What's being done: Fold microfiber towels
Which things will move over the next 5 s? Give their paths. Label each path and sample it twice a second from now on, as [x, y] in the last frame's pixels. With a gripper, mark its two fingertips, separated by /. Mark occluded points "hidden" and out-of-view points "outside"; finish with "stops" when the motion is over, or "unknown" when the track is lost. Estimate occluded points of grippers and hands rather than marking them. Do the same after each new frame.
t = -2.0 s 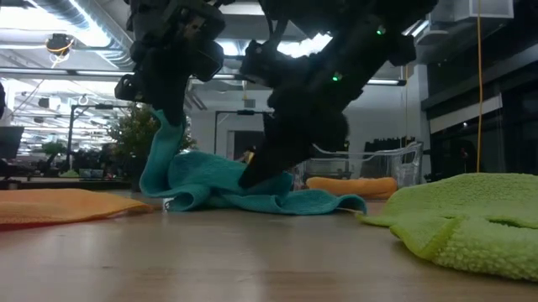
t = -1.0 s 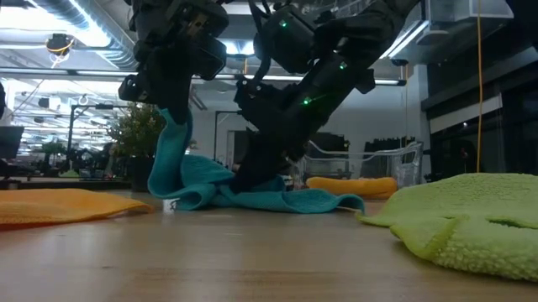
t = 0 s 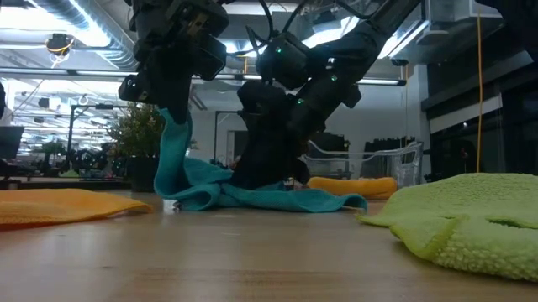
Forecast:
teal microfiber towel: [235, 185] [234, 185] [234, 182] [241, 171] [247, 159] [249, 137] [250, 112] [250, 87] [242, 101] [214, 158] [211, 167]
robot's left gripper: [179, 123]/[179, 123] [177, 122]/[177, 122] [176, 122]/[176, 122] [178, 123]/[178, 123] [178, 107]/[178, 107] [187, 16]/[187, 16] [176, 4]/[176, 4] outside outside [133, 80]/[133, 80] [137, 104]/[137, 104]
robot's right gripper: [235, 181]/[243, 192] [234, 177]/[243, 191] [232, 182]/[241, 192] [236, 188]/[237, 188] [273, 120]/[273, 120] [313, 20]/[313, 20] outside outside outside [293, 95]/[293, 95] [287, 110]/[287, 110]

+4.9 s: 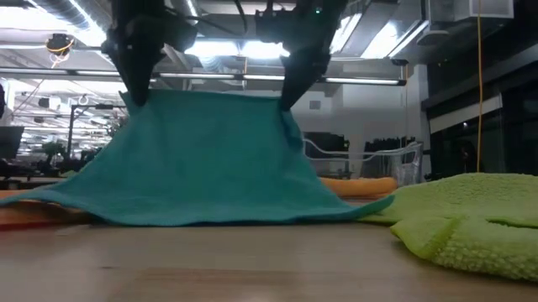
teal microfiber towel: [212, 168] [209, 166] [206, 166] [200, 171] [194, 183] [188, 196] [185, 203] stops
robot's left gripper: [137, 105]/[137, 105] [131, 97]/[131, 97] [112, 117]/[112, 117] [93, 114]/[93, 114] [77, 130]/[77, 130] [46, 127]/[46, 127] [40, 120]/[42, 105] [98, 32]/[106, 3] [136, 55]/[145, 36] [116, 128]/[126, 116] [109, 149]/[117, 142]
robot's right gripper: [286, 110]/[286, 110] [292, 106]/[292, 106] [306, 112]/[306, 112] [323, 130]/[323, 130] [353, 162]/[353, 162] [364, 171]/[359, 173] [390, 171]/[377, 177] [378, 97]/[367, 107] [394, 99]/[388, 117] [343, 164]/[349, 175] [326, 182]/[334, 191]

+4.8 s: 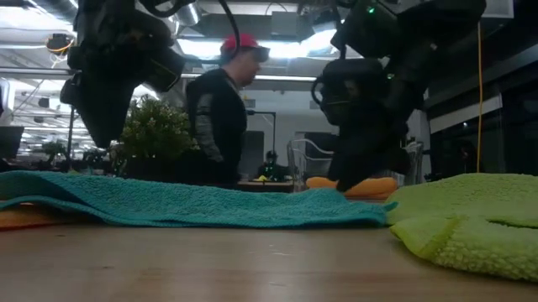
teal microfiber towel: [185, 203] [185, 203] [185, 203] [185, 203] [192, 203] [208, 204] [212, 205] [212, 206] [210, 206] [218, 206] [218, 206]
robot's left gripper: [104, 147]/[112, 140] [111, 150]/[120, 143] [112, 150]/[121, 143] [108, 172]/[114, 168] [104, 180]/[110, 178] [110, 181]/[116, 180] [114, 178]/[120, 177] [207, 184]/[214, 179] [198, 210]/[204, 207] [141, 205]/[142, 206] [173, 168]/[175, 166]
robot's right gripper: [330, 180]/[338, 190] [335, 188]/[343, 197] [326, 185]/[334, 194] [329, 189]/[330, 191] [319, 177]/[319, 177] [335, 184]/[336, 184] [336, 171]/[338, 174] [322, 158]/[322, 162] [342, 211]/[342, 212] [351, 214]/[351, 214] [325, 188]/[326, 188]

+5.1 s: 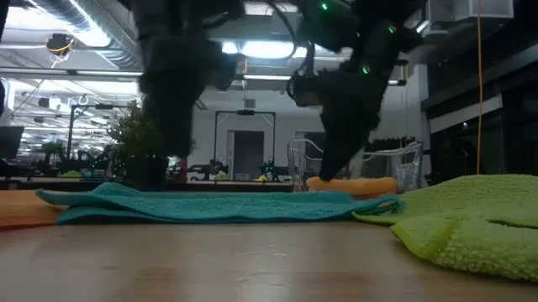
teal microfiber towel: [218, 206] [218, 206] [218, 206] [217, 205] [216, 205] [212, 204] [201, 202] [195, 202] [195, 202] [195, 202] [182, 204]
robot's left gripper: [182, 158]/[185, 155] [234, 53]/[240, 33] [140, 26]/[142, 13] [119, 35]/[119, 13] [164, 44]/[163, 22] [155, 38]/[153, 14] [149, 32]/[145, 6] [156, 24]/outside [151, 30]/[154, 4] outside outside
robot's right gripper: [323, 179]/[324, 180] [334, 99]/[335, 103] [372, 75]/[372, 79] [401, 107]/[402, 113] [322, 179]/[323, 181] [320, 211]/[322, 211] [278, 202]/[280, 202] [308, 138]/[309, 139] [457, 72]/[454, 75] [424, 120]/[423, 124] [426, 126]/[425, 130]

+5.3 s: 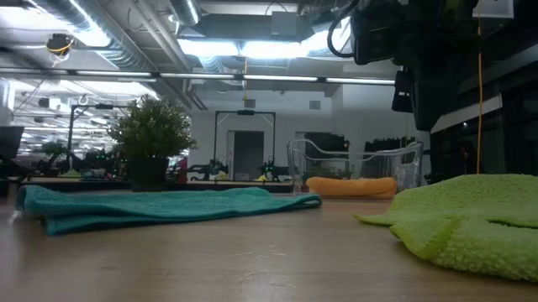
teal microfiber towel: [161, 206] [161, 206] [161, 206] [141, 201] stops
robot's left gripper: outside [122, 133]/[122, 125] [252, 195]/[261, 190] [184, 196]/[192, 200] [184, 110]/[193, 104] [113, 63]/[117, 54] [64, 153]/[70, 144] [44, 212]/[51, 212] [83, 138]/[92, 129] [68, 173]/[79, 169] [55, 209]/[67, 207]
robot's right gripper: [425, 125]/[424, 129] [425, 126]/[424, 130] [422, 131]/[422, 135] [420, 130]/[421, 134] [408, 135]/[408, 138] [296, 95]/[297, 99] [296, 102]/[298, 106] [297, 103]/[299, 108] [306, 109]/[308, 113] [330, 129]/[332, 132] [328, 128]/[330, 131]

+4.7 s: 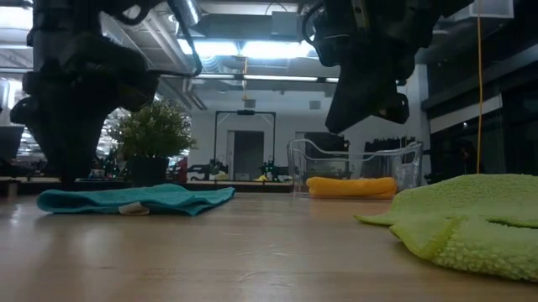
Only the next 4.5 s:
teal microfiber towel: [137, 200] [140, 202] [188, 204] [188, 204] [188, 204] [188, 204] [188, 204] [188, 204] [191, 204] [195, 205]
robot's left gripper: [69, 183]/[81, 179] [59, 220]/[74, 216] [118, 192]/[133, 175] [173, 122]/[169, 96] [197, 75]/[189, 39] [119, 149]/[110, 116] [158, 168]/[150, 159] [133, 219]/[111, 225] [131, 232]/[115, 240] [124, 236]/[117, 240]
robot's right gripper: [329, 129]/[331, 132] [328, 128]/[330, 131] [335, 130]/[336, 134] [326, 121]/[327, 125] [310, 68]/[303, 97] [306, 124]/[291, 148] [251, 173]/[238, 177] [264, 209]/[247, 205] [266, 236]/[256, 226] [272, 237]/[268, 232]

